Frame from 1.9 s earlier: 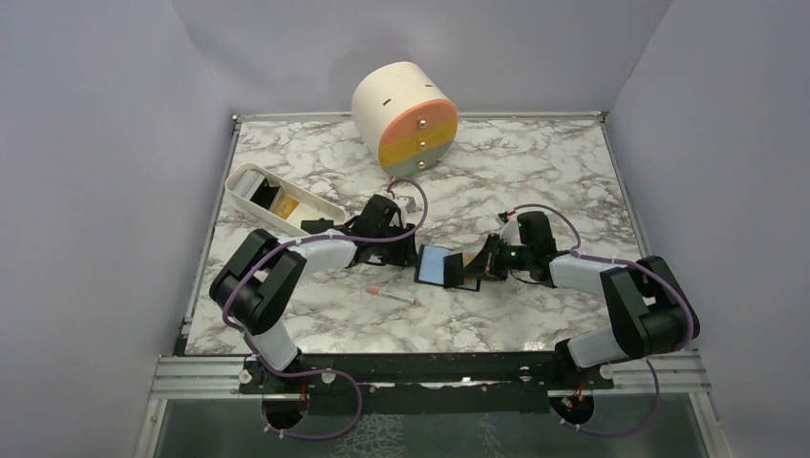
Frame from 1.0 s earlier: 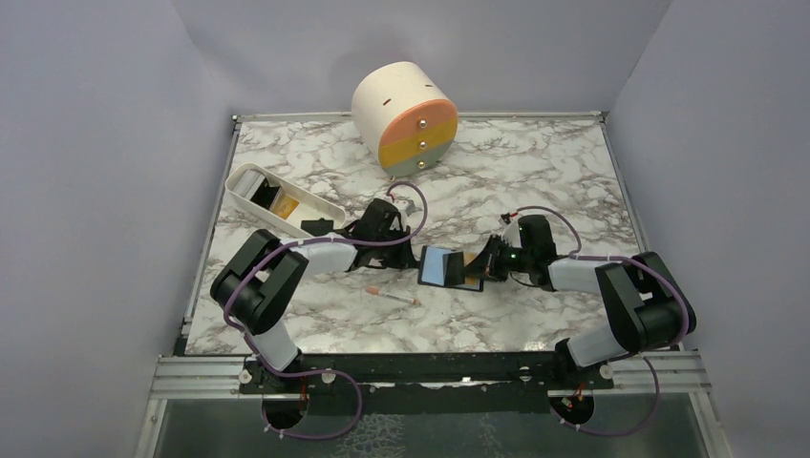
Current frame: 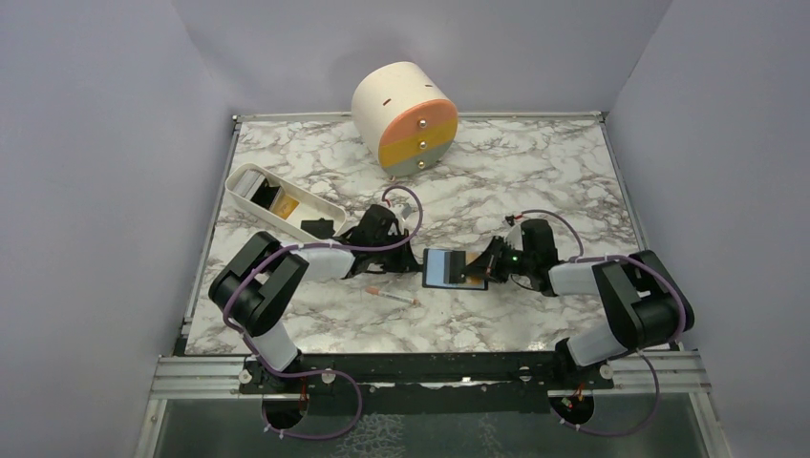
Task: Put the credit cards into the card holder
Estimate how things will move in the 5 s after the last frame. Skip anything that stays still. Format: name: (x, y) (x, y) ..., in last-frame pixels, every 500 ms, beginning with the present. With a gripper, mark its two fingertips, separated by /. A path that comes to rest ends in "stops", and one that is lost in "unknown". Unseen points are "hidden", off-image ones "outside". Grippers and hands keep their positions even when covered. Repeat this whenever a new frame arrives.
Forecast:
black credit card: (456, 267) (449, 267) (446, 266) (443, 266) stops
gold credit card: (472, 268) (476, 267) (473, 267) (471, 267) (468, 267) (468, 267) (468, 267) (468, 267) (465, 265) (460, 264) (456, 262)
robot's left gripper: (419, 268)/(419, 268) (421, 270)/(422, 270) (423, 271)/(424, 271) (419, 267)/(419, 267) (411, 258)/(420, 259) (424, 252)/(435, 253) (432, 262)/(441, 262) stops
robot's right gripper: (463, 270)/(464, 271) (456, 266)/(463, 269) (456, 268)/(463, 270) (448, 269)/(457, 271) (450, 269)/(460, 271) (451, 263)/(463, 265) (457, 256)/(478, 259) (459, 264)/(480, 267) (457, 263)/(476, 265) (451, 257)/(468, 259) (441, 255)/(455, 257)

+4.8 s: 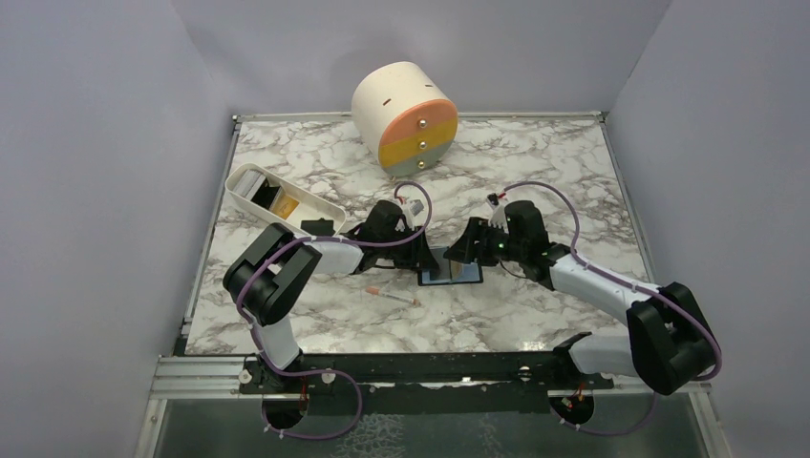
robot's left gripper: (431, 266)/(438, 266) (424, 262)/(431, 261) (397, 232)/(408, 231) (332, 188)/(349, 188) (268, 170)/(287, 173) (249, 179)/(267, 182) (249, 186)/(266, 190) (247, 188)/(262, 192) (246, 183)/(257, 186) (249, 184)/(253, 185) (262, 184)/(262, 184)
robot's right gripper: (445, 255)/(460, 257) (435, 256)/(448, 258) (432, 258)/(444, 261) (442, 254)/(455, 254) (445, 253)/(458, 251) stops

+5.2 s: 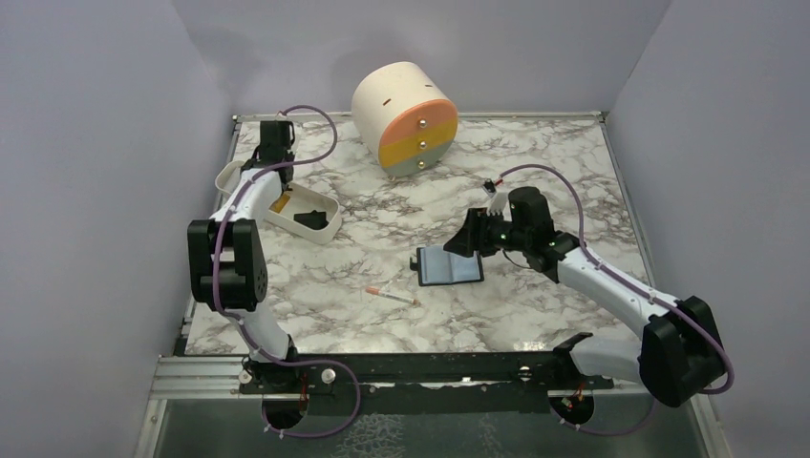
black credit card: hidden hidden (358, 211) (381, 222) (409, 235) (431, 252) (433, 264) (435, 264) (441, 265) stops
robot's left gripper: (266, 178)/(266, 178) (295, 158)/(295, 158) (348, 197)/(348, 197) (385, 219)/(385, 219) (405, 230)/(405, 230) (429, 247)/(429, 247) (430, 260)/(430, 260) (433, 260)/(433, 260) (439, 261)/(439, 261) stops
robot's right gripper: (445, 246)/(458, 244) (451, 249)/(466, 248) (465, 256)/(481, 256) (465, 260)/(478, 260) (465, 266)/(472, 267) stops

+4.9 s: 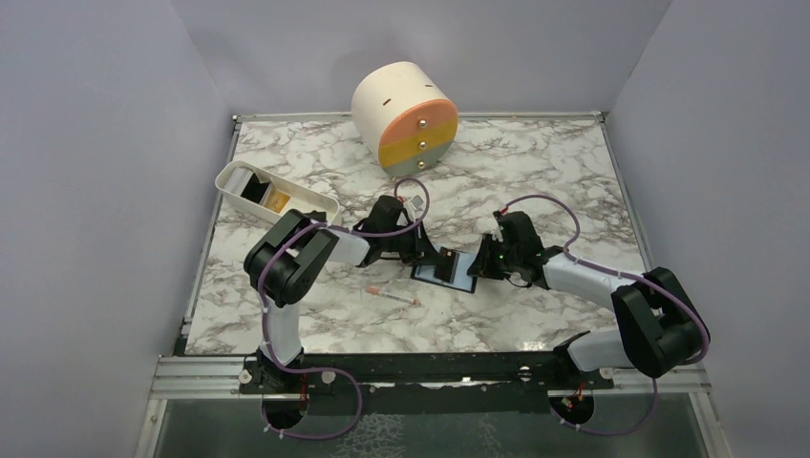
robot's left gripper: (443, 261)/(443, 261) (444, 263)/(448, 262) (438, 259)/(445, 258) (445, 262)/(446, 262) (449, 264)/(451, 264) (443, 260)/(450, 260) (432, 254)/(444, 254) (389, 189)/(411, 195) (297, 152)/(321, 158) (242, 163)/(266, 165) (234, 178)/(256, 180)

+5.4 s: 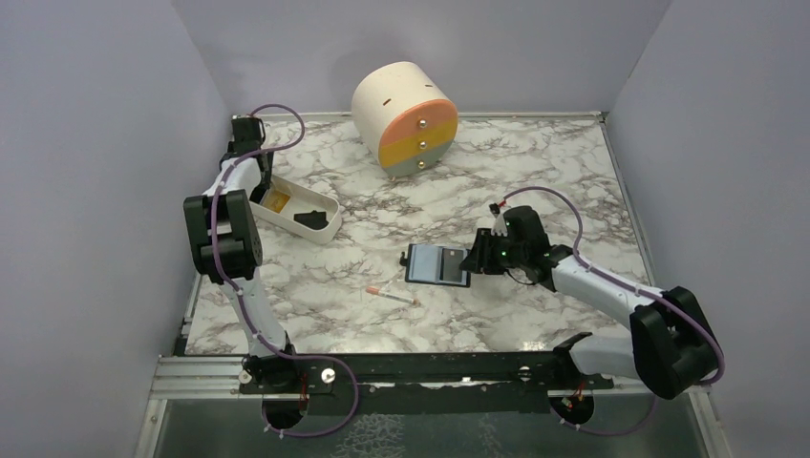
black credit card: (254, 189) (254, 189) (254, 189) hidden hidden hidden hidden hidden hidden (278, 164) (331, 176)
robot's left gripper: (232, 182)/(253, 185) (228, 174)/(246, 177) (229, 176)/(246, 179) (231, 182)/(250, 186) (237, 182)/(248, 185) (238, 182)/(247, 184) (243, 181)/(247, 183) (247, 179)/(247, 179) (252, 187)/(252, 187) (256, 165)/(256, 165) (327, 173)/(327, 173)
robot's right gripper: (461, 266)/(470, 266) (459, 265)/(468, 265) (459, 263)/(467, 264) (459, 263)/(467, 263) (458, 262)/(467, 262) (458, 262)/(467, 262) (458, 262)/(467, 262) (458, 262)/(467, 262) (459, 258)/(467, 258) (458, 254)/(466, 253) (445, 242)/(450, 242)

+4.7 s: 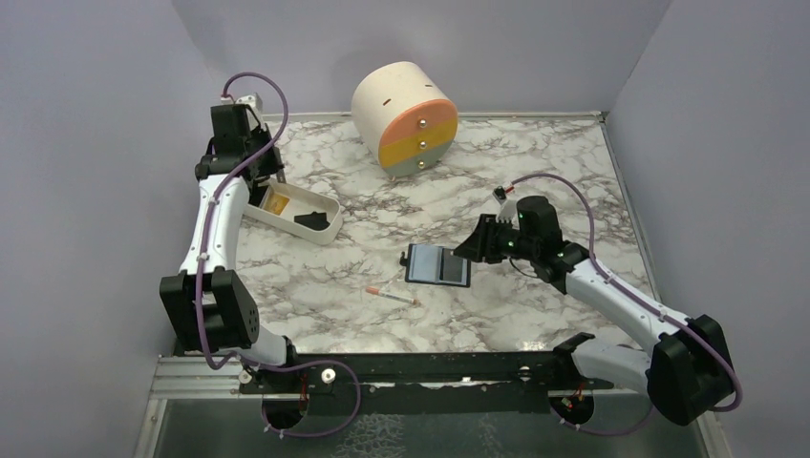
black credit card: (278, 164) (367, 185) (416, 221) (420, 224) (425, 228) (433, 234) (438, 246) (441, 255) (444, 259) (447, 264) (448, 267)
robot's left gripper: (278, 162)/(278, 162) (365, 182)/(365, 182) (414, 217)/(414, 217) (420, 220)/(420, 220) (419, 225)/(420, 224) (414, 236)/(421, 232) (404, 244)/(414, 241) (399, 254)/(411, 254) (404, 259)/(416, 259) stops
robot's right gripper: (455, 251)/(462, 251) (440, 234)/(444, 234) (433, 218)/(438, 219) (433, 216)/(435, 217) (432, 221)/(433, 221) (441, 229)/(441, 229) (448, 237)/(449, 238) (449, 249)/(450, 249) (457, 250)/(458, 250) (455, 257)/(456, 257) (458, 258)/(459, 259)

